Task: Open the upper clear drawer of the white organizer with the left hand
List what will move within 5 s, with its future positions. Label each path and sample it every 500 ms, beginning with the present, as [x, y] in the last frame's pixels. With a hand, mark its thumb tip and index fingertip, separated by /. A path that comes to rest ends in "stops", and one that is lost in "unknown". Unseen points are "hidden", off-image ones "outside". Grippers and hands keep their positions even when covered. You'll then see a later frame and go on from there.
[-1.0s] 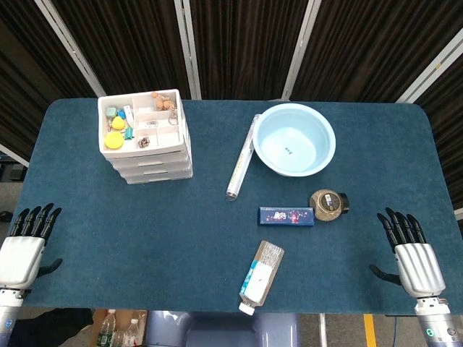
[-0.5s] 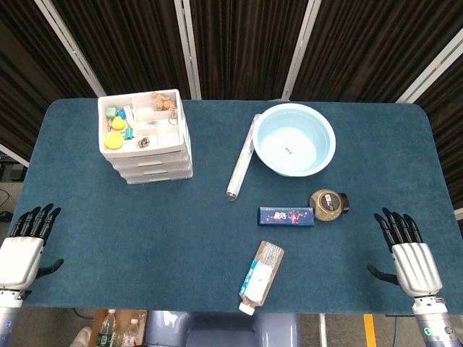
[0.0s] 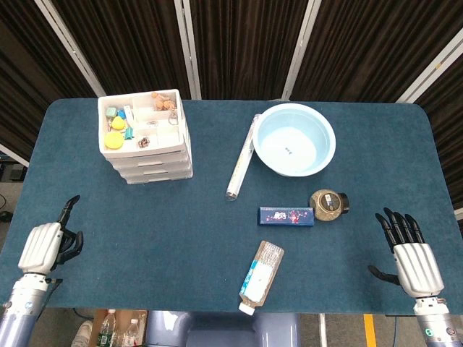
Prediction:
clear plastic drawer: [145, 141] [145, 141] [145, 141] [145, 141] [145, 141] [148, 146] [149, 153] [149, 153] [149, 153] [149, 153] [152, 155]
left robot hand: [80, 232]/[79, 196] [134, 209]/[128, 180] [157, 195]/[152, 168] [163, 187]/[158, 162] [165, 184]/[161, 162] [166, 187]/[167, 168] [159, 198]/[165, 183] [154, 202]/[161, 182] [141, 188]/[148, 167] [131, 187]/[137, 171] [136, 194]/[142, 179]

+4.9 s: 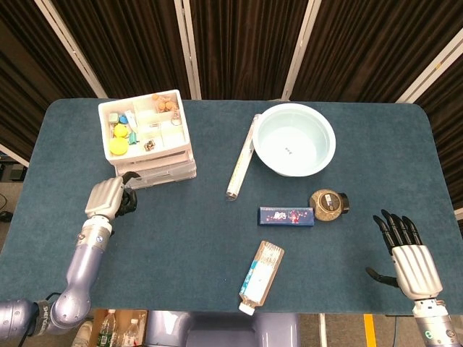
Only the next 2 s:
clear plastic drawer: [151, 153] [157, 164] [161, 171] [162, 174] [163, 175]
left robot hand: [134, 191]/[140, 176] [144, 204]/[151, 189] [146, 214]/[154, 195] [137, 226]/[143, 186] [132, 233]/[137, 180]

